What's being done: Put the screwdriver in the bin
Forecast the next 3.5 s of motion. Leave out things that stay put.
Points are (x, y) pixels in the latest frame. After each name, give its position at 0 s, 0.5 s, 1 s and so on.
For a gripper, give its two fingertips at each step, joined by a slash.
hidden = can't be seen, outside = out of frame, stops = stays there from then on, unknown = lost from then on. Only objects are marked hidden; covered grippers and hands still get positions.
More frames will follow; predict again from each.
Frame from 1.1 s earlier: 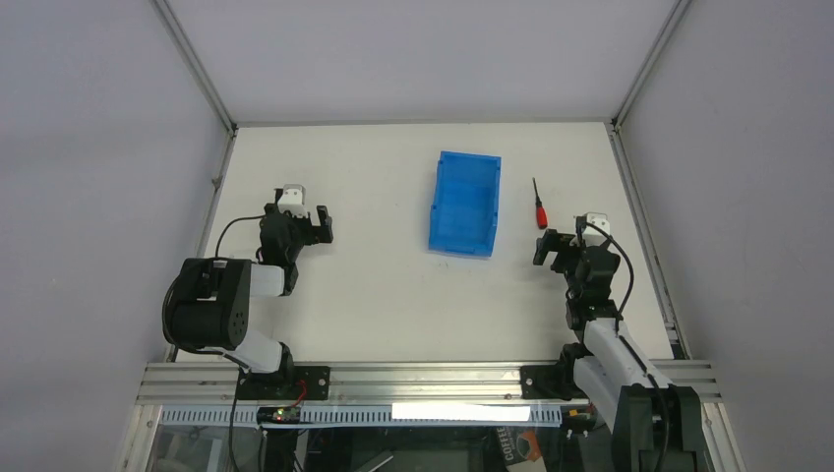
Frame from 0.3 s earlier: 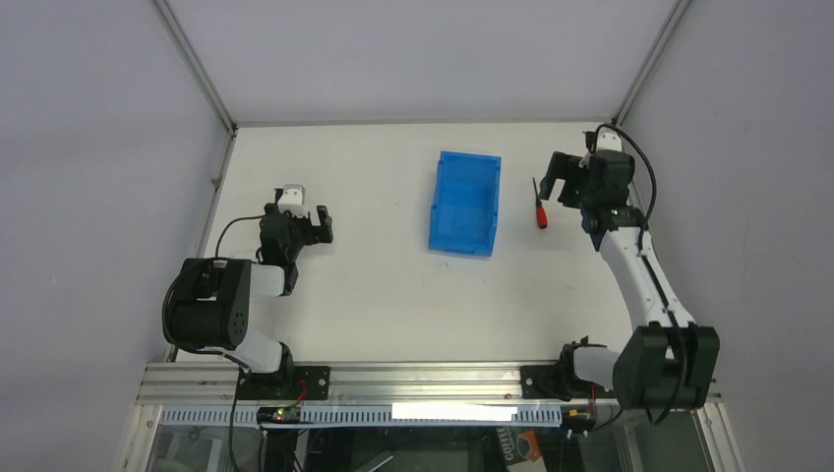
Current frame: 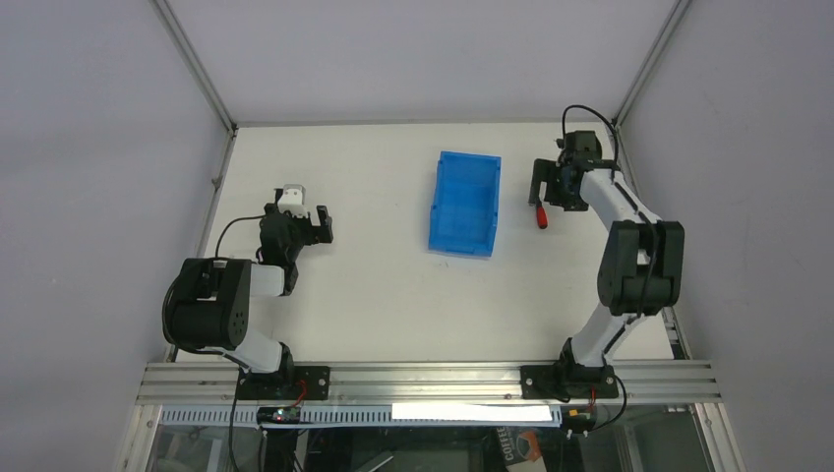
red-handled screwdriver: (540, 207) (543, 202) (550, 180) (500, 163) (456, 174) (459, 208) stops
right gripper: (532, 203)/(555, 205) (540, 211)/(548, 210) (546, 192)/(554, 191) (495, 180)/(505, 178) (454, 190)/(463, 189) (456, 220)/(465, 219) (452, 222)/(465, 221) (471, 189)/(496, 191)

